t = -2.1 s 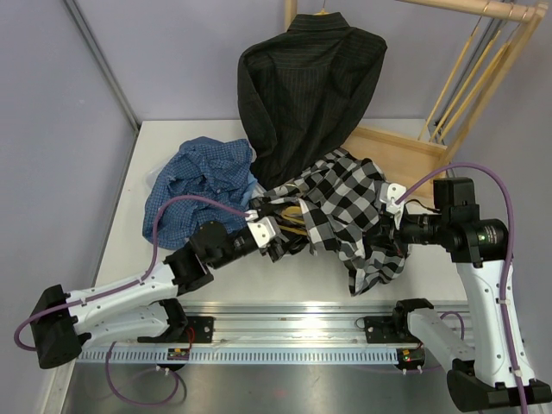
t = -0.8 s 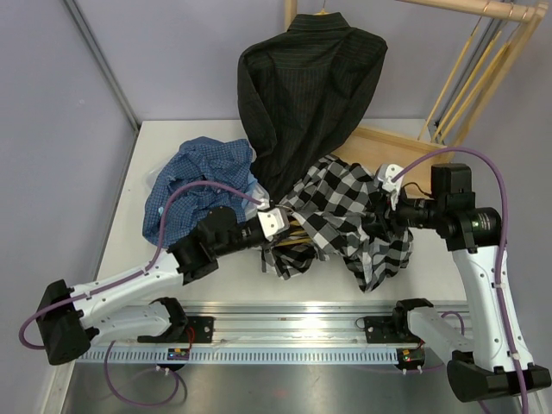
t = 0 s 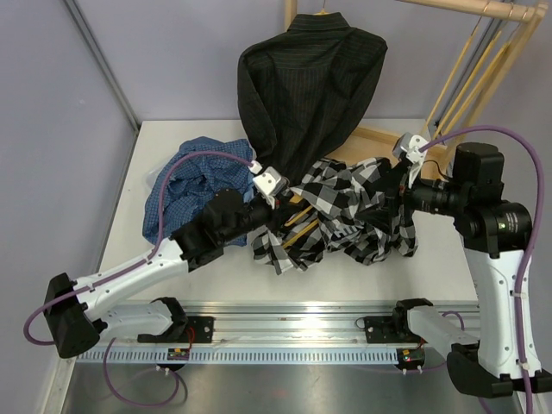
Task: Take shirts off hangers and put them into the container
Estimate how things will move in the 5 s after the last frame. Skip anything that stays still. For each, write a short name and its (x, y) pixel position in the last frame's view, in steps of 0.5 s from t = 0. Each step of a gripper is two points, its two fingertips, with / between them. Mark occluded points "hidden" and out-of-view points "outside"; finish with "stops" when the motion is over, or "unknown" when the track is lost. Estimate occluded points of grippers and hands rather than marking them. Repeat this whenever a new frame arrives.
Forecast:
black and white checkered shirt: (338, 216) (336, 215) (338, 217) (336, 223) (335, 225) (333, 231) (332, 233) (336, 232) (350, 227) (355, 227) (356, 227)
yellow hanger: (316, 214) (314, 212) (316, 212) (316, 225) (316, 234) (316, 244) (316, 249) (326, 241) (348, 224) (355, 218) (356, 218)
robot's left gripper: (299, 203)/(301, 205) (302, 200)/(304, 201) (305, 205)/(306, 205) (313, 220)/(313, 221) (314, 227)/(315, 228) (314, 236)/(315, 237) (315, 242)/(316, 243) (305, 211)/(314, 231) (273, 198)/(297, 215) (294, 203)/(320, 215) (296, 211)/(324, 223)
robot's right gripper: (356, 213)/(368, 186) (338, 222)/(349, 208) (333, 197)/(333, 197) (319, 191)/(319, 191) (331, 224)/(331, 210) (328, 244)/(324, 227) (321, 241)/(320, 237) (332, 238)/(332, 235) (356, 216)/(358, 213) (359, 213)/(361, 211) (361, 211)/(363, 208)

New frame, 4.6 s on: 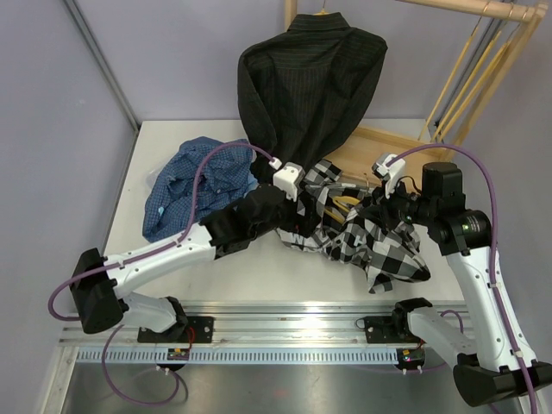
yellow hanger: (356, 218) (356, 218) (357, 220) (357, 223) (352, 223) (351, 221) (350, 219) (350, 217) (350, 217) (355, 210) (360, 201)
robot's left gripper: (293, 206)/(320, 218) (299, 214)/(326, 225) (306, 217)/(306, 217) (263, 178)/(263, 178) (260, 186)/(260, 186) (261, 196)/(262, 196) (261, 194)/(282, 212) (278, 195)/(293, 209) (276, 189)/(276, 189) (266, 182)/(279, 189) (258, 198)/(279, 213)
robot's right gripper: (361, 212)/(363, 209) (361, 212)/(363, 209) (363, 214)/(365, 211) (367, 223)/(369, 220) (363, 229)/(364, 225) (360, 222)/(361, 219) (358, 215)/(360, 212) (354, 216)/(355, 213) (353, 216)/(355, 213) (358, 213)/(359, 211) (366, 202)/(368, 199)

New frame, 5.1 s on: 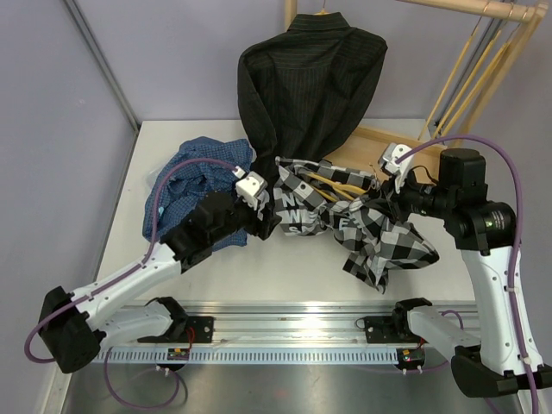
black and white checkered shirt: (357, 222) (359, 223) (360, 225) (362, 227) (363, 227) (364, 228) (364, 231) (367, 234) (373, 232) (376, 237) (372, 246)
yellow hanger: (361, 200) (362, 202) (364, 204) (366, 205) (367, 205) (369, 205) (366, 212) (365, 215) (372, 203) (375, 203) (357, 222)
robot's left gripper: (261, 202)/(281, 217) (271, 189)/(285, 197) (277, 190)/(277, 190) (268, 182)/(268, 182) (272, 175)/(272, 175) (276, 186)/(276, 186) (273, 186)/(273, 186) (284, 184)/(284, 184) (283, 195)/(283, 195) (267, 183)/(282, 195) (288, 204)/(293, 239)
robot's right gripper: (367, 201)/(369, 198) (367, 202)/(369, 199) (370, 198)/(372, 195) (368, 206)/(369, 203) (365, 216)/(366, 213) (370, 208)/(372, 205) (371, 207)/(372, 203) (363, 218)/(364, 215) (379, 200)/(381, 196) (382, 195)/(384, 192) (358, 217)/(358, 213)

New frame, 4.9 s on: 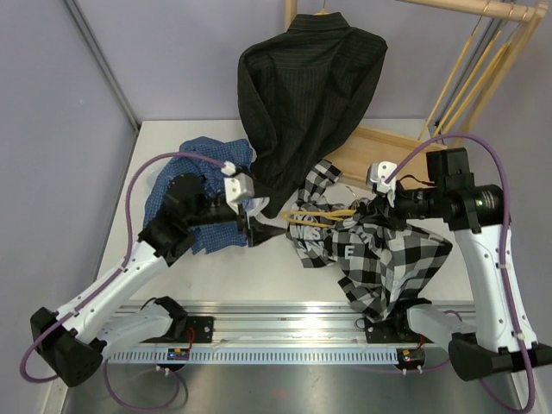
black and white checkered shirt: (373, 246) (369, 248) (367, 250) (368, 253) (370, 254) (366, 246) (363, 238) (359, 231) (357, 231) stops
yellow hanger: (358, 223) (354, 221) (349, 232) (339, 238) (341, 238) (333, 230) (326, 222) (318, 214) (294, 213) (280, 211) (279, 212)
robot's left gripper: (280, 194)/(287, 229) (305, 217)/(309, 248) (303, 208)/(308, 242) (309, 226)/(310, 239) (312, 240)/(312, 240) (302, 220)/(302, 220) (312, 214)/(313, 214) (312, 217)/(312, 217) (272, 221)/(272, 221) (249, 223)/(249, 223) (244, 226)/(244, 226)
robot's right gripper: (361, 218)/(361, 214) (352, 218)/(352, 215) (348, 229)/(348, 226) (345, 236)/(344, 233) (346, 234)/(346, 230) (346, 216)/(363, 191) (325, 212)/(338, 203) (339, 188)/(339, 188) (385, 191)/(385, 191) (373, 222)/(373, 222) (379, 208)/(379, 208)

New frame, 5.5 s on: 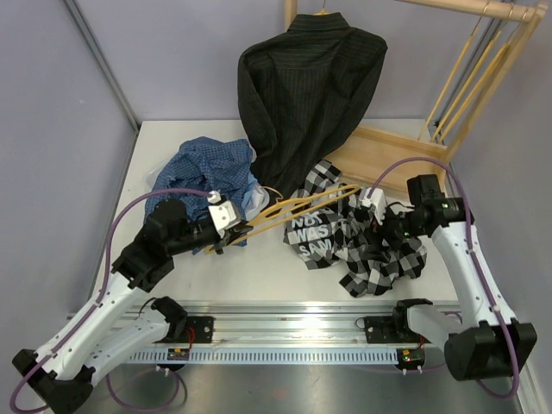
yellow hanger: (285, 214) (291, 219) (293, 227) (295, 236) (297, 240) (322, 198) (354, 151) (387, 103) (417, 63) (428, 73) (434, 78)
robot's left gripper: (253, 226)/(253, 226) (258, 230)/(258, 230) (261, 236)/(261, 237) (261, 240)/(262, 240) (261, 241)/(262, 241) (230, 200)/(250, 232) (223, 195)/(246, 225) stops
robot's right gripper: (362, 256)/(369, 236) (365, 241)/(372, 205) (345, 237)/(342, 204) (337, 242)/(335, 230) (337, 235)/(337, 235) (362, 209)/(362, 209) (402, 148)/(402, 148) (421, 100)/(421, 100) (421, 76)/(421, 76) (434, 89)/(434, 89) (435, 92)/(435, 92)

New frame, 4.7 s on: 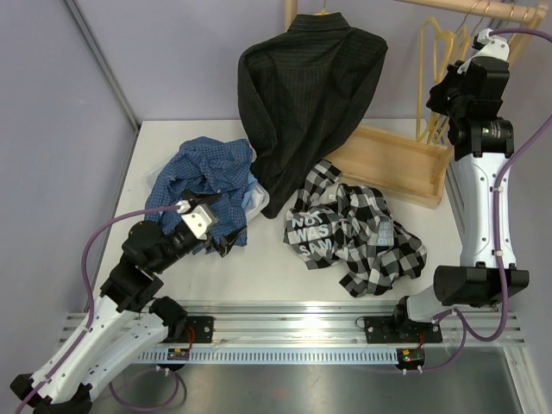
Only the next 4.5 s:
black and white checkered shirt: (354, 233) (354, 233) (354, 233) (354, 233) (354, 233) (354, 233) (355, 232) (356, 231) (338, 234) (289, 214)
yellow hanger: (434, 78) (434, 79) (439, 80) (446, 82) (449, 83) (448, 85) (449, 85) (451, 85) (449, 85) (443, 83)
robot's left gripper: (223, 195)/(247, 225) (224, 195)/(247, 225) (224, 196)/(247, 225) (236, 198)/(256, 227) (273, 215)/(287, 244) (307, 234)/(321, 264) (335, 229)/(350, 256) (343, 244)/(343, 244) (323, 237)/(323, 237) (273, 192)/(273, 192)
robot's right gripper: (436, 91)/(436, 91) (435, 96)/(435, 96) (411, 104)/(445, 110) (404, 147)/(443, 135) (372, 225)/(396, 202) (364, 239)/(385, 219) (370, 230)/(395, 213) stops

